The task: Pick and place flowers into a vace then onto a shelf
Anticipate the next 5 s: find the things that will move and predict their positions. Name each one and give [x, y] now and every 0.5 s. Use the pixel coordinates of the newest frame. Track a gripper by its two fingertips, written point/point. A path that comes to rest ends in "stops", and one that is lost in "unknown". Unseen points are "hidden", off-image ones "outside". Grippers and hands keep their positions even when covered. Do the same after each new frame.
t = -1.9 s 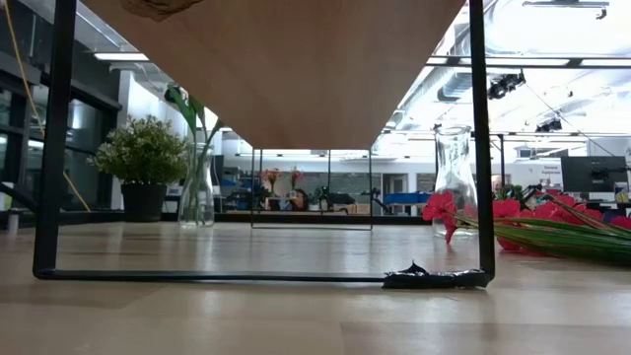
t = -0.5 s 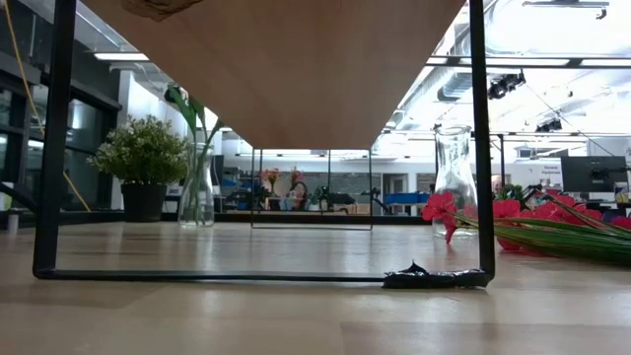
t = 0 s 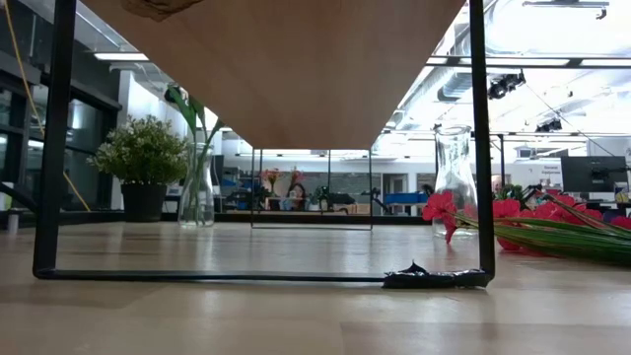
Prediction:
robot's left gripper: outside outside outside outside outside outside [224, 0]/[227, 0] [216, 29]/[219, 29] [211, 46]/[214, 46] [211, 60]/[214, 60] [213, 66]/[216, 67]

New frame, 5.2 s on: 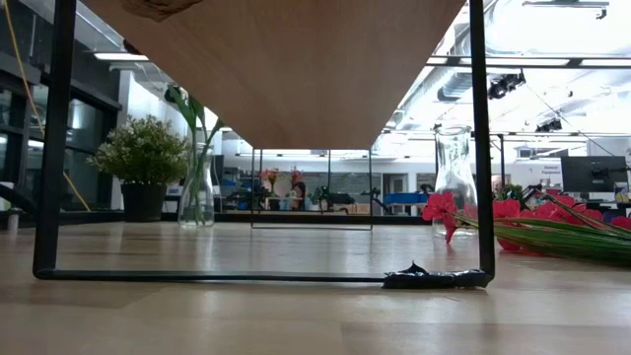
robot's left gripper: [214, 70]/[217, 70] [217, 83]/[222, 84] [215, 87]/[222, 88] [206, 93]/[215, 95] [205, 105]/[213, 106] [205, 107]/[214, 109] [207, 109]/[215, 111] [206, 111]/[215, 112] [197, 118]/[225, 122] [188, 131]/[221, 134] [199, 101]/[226, 101]

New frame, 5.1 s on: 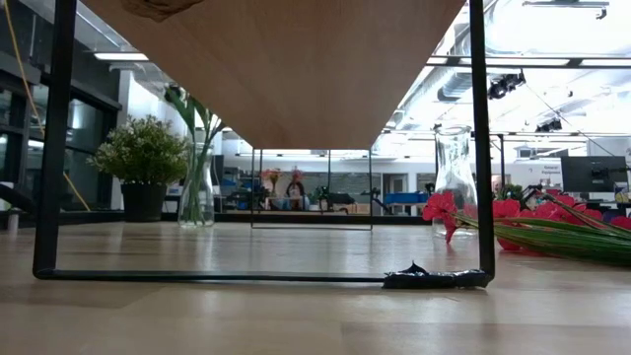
red flower bunch with green stem: [518, 217] [518, 217] [518, 217] [518, 217] [518, 217] [518, 217] [518, 217] [518, 217] [518, 217] [518, 217] [497, 206]
robot's left gripper: [203, 92]/[229, 91] [227, 1]/outside outside outside outside outside outside stops
robot's right gripper: outside outside [448, 26]/[446, 39] [498, 54]/[503, 65] [489, 77]/[503, 83] [507, 134]/[523, 133] [506, 196]/[526, 200] [491, 210]/[514, 214] [498, 237]/[522, 237] [497, 237]/[508, 237] [488, 227]/[490, 227]

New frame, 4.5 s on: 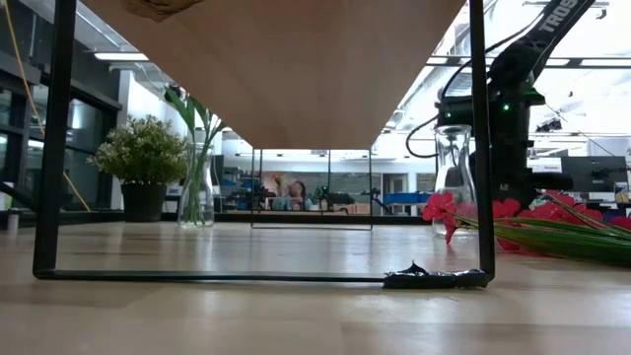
red flower bunch with green stem: [518, 217] [497, 206] [479, 164] [461, 103] [445, 42] [440, 26] [427, 30] [420, 37] stops
robot's right gripper: [497, 237]/[508, 237] [488, 227]/[490, 227] [458, 177]/[458, 177] [440, 101]/[440, 101] [440, 49]/[440, 49] [434, 27]/[434, 27] [423, 36]/[423, 36] [415, 49]/[415, 49] stops

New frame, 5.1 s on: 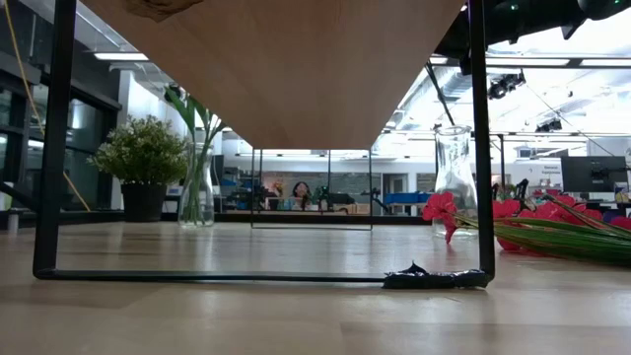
red flower bunch with green stem: [419, 38] [419, 38] [419, 36] [433, 28] [447, 19] [460, 10] [454, 25] [441, 41] [441, 48] [440, 61] [442, 90]
robot's right gripper: [415, 47]/[415, 47] [416, 48]/[416, 48] [414, 40]/[414, 40] [413, 20]/[413, 20] [429, 6]/[429, 6] outside [446, 19]/[446, 19] [433, 39]/[433, 39] [432, 47]/[432, 47] [431, 55]/[431, 59] [432, 59]/[431, 66]

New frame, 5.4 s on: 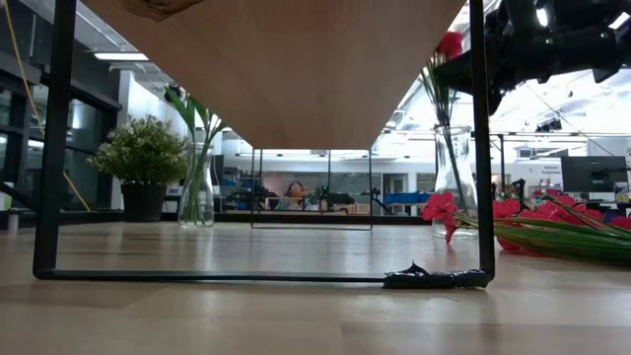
red flower bunch with green stem: [446, 110] [451, 110] [457, 109] stops
robot's right gripper: [434, 73]/[433, 80] [445, 76]/[440, 88] [453, 72]/[448, 86] [464, 75]/[458, 89] [477, 57]/[470, 72] [481, 69]/[475, 84] [481, 69]/[475, 84] [480, 65]/[474, 81] [500, 25]/[491, 44] outside/[507, 18] outside

